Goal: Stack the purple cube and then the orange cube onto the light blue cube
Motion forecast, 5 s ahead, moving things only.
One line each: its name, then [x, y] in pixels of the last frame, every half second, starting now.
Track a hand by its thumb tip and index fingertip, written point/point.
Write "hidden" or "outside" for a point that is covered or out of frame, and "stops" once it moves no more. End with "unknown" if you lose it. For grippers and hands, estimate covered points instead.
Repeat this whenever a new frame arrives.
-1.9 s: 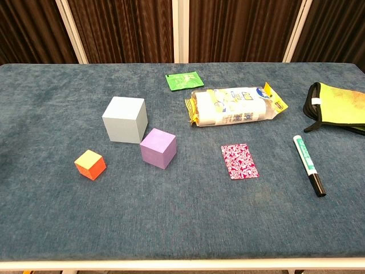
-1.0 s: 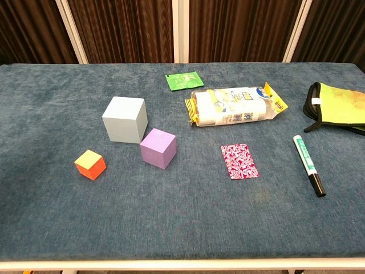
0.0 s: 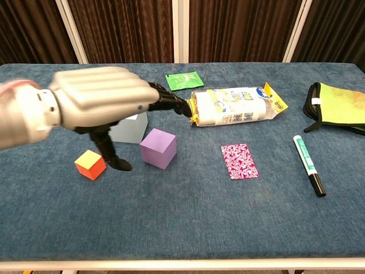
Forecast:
purple cube: [159, 148] [159, 148] [159, 148] [159, 148] [164, 148] [159, 117] [145, 89] [131, 88] [128, 92] [125, 96] [125, 99]
five-fingered robot hand: [130, 168]/[190, 116] [136, 164]/[190, 124] [143, 165]/[191, 131] [152, 159]/[190, 133] [159, 156]/[192, 134] [155, 125]/[184, 100] [142, 95]/[167, 70] [129, 94]/[154, 70] [126, 98]/[152, 75] [122, 102]/[149, 79] [111, 102]/[140, 75]

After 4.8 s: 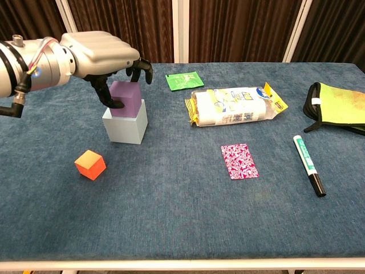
orange cube: [90, 164] [90, 164] [90, 164] [90, 164] [90, 164] [90, 164] [90, 164] [90, 165] [89, 165] [66, 139] [52, 87]
five-fingered robot hand: [123, 106]/[149, 83] [89, 93]/[123, 60] [53, 84]/[95, 41] [1, 120]/[39, 85] [22, 161]/[67, 127] [62, 178]/[103, 145] [73, 181]/[111, 153] [81, 180]/[114, 157] [88, 176]/[115, 158] [67, 150]/[91, 132] [56, 97]/[76, 78]

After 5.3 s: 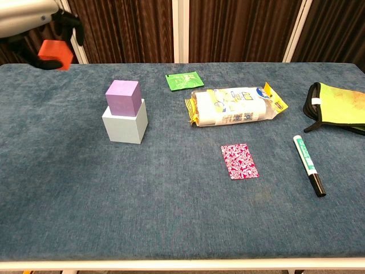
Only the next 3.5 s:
orange cube: [56, 55] [94, 64] [110, 68] [120, 76] [120, 78] stops
five-fingered robot hand: [62, 64]/[80, 45] [99, 72]/[117, 52] [116, 75]/[134, 56] [125, 84]/[143, 66] [125, 86]/[143, 69] [110, 88]/[134, 61] [75, 86]/[113, 36] outside

